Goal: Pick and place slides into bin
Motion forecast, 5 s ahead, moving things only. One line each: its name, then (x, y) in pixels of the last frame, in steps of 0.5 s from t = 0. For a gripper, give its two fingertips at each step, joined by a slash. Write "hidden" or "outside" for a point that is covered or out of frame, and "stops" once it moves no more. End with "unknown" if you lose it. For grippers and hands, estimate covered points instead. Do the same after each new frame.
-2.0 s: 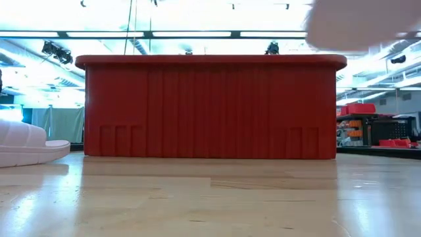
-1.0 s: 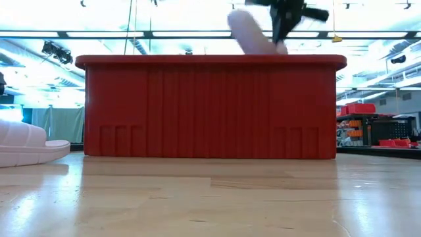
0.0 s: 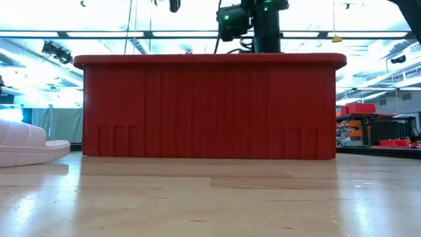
right gripper: (262, 118)/(268, 118) (258, 119)/(266, 119) (257, 95)/(273, 95) (258, 53)/(288, 53) (259, 12)/(302, 11) outside outside outside outside outside outside

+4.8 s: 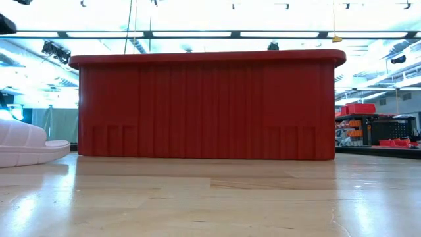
pink slide sandal: (20, 145) (20, 145) (22, 134) (8, 96) (56, 84) (119, 78) (170, 74) hidden hidden hidden hidden
left gripper: (9, 111)/(0, 113) (10, 111)/(0, 115) (9, 124)/(3, 124) outside outside outside (149, 91)/(144, 92) (152, 101)/(154, 101) (155, 111)/(163, 110) (160, 102)/(179, 100) (171, 21)/(216, 14)

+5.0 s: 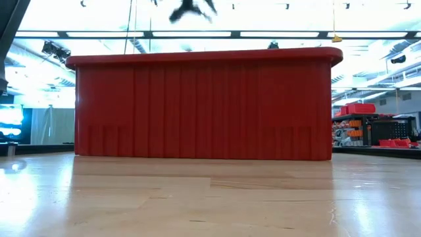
left gripper: (171, 21)/(216, 14) outside outside outside outside outside outside outside (107, 18)/(103, 9) (107, 18)/(103, 10) (106, 22)/(101, 13)
right gripper: outside outside outside outside outside outside outside outside outside (359, 1)/(382, 0) (354, 13)/(368, 1)

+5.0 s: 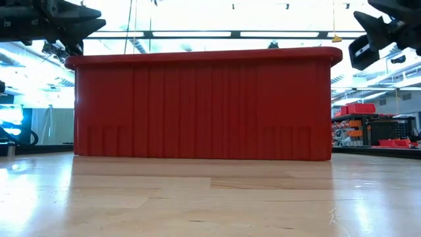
left gripper: (106, 22)/(101, 13) (98, 11)/(87, 6) outside outside outside outside outside outside outside outside outside

